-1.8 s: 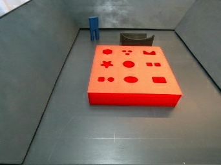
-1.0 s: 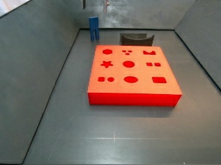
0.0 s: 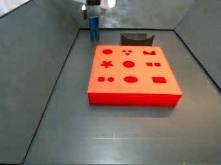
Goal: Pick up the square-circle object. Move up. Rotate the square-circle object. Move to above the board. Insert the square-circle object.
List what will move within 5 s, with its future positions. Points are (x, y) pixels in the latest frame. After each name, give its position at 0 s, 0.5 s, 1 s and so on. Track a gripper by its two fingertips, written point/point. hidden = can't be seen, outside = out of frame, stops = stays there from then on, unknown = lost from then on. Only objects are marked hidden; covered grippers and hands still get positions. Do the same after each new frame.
blue square-circle peg: (94, 29) (94, 29) (94, 29) (94, 29) (93, 28) (92, 28) (93, 26) (94, 19) (96, 10) (99, 1) (98, 0)
gripper: (101, 24)/(87, 20) (97, 28)/(86, 23) (97, 30)/(88, 24) (97, 30)/(88, 24) (94, 28)/(90, 26) (93, 28)/(89, 26) (93, 26)/(89, 24) (92, 17)/(88, 14) (97, 9)/(93, 7) outside outside

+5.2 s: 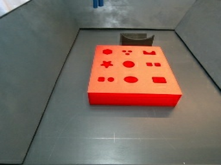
blue square-circle peg: (97, 0) (97, 0) (96, 2) (96, 5) (95, 9) (96, 21) (97, 33) (97, 35) stops
gripper: outside outside outside outside (102, 5)/(91, 5) (102, 21)/(92, 21) (102, 33)/(93, 33) (109, 32)/(88, 32) (109, 17)/(86, 17) (107, 19)/(87, 16) (105, 20)/(89, 15)

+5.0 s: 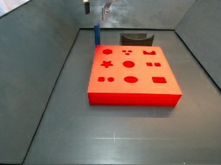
blue square-circle peg: (97, 35) (97, 35) (97, 35) (97, 35) (97, 36) (96, 34) (95, 19) (95, 10) hidden hidden hidden
gripper: (105, 20)/(89, 15) (102, 21)/(92, 14) (98, 21)/(96, 14) (96, 26)/(97, 18) (97, 39)/(98, 30) (97, 36)/(97, 32) (96, 19)/(96, 16) outside outside outside outside

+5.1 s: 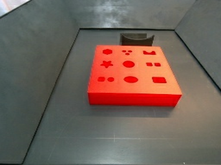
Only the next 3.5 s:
blue square-circle peg: hidden hidden hidden hidden (111, 13) (112, 40) (103, 57) (104, 62)
gripper: outside outside outside outside (123, 10)/(105, 10) (121, 43)/(104, 43) (112, 60)/(97, 59) (113, 65)/(98, 65)

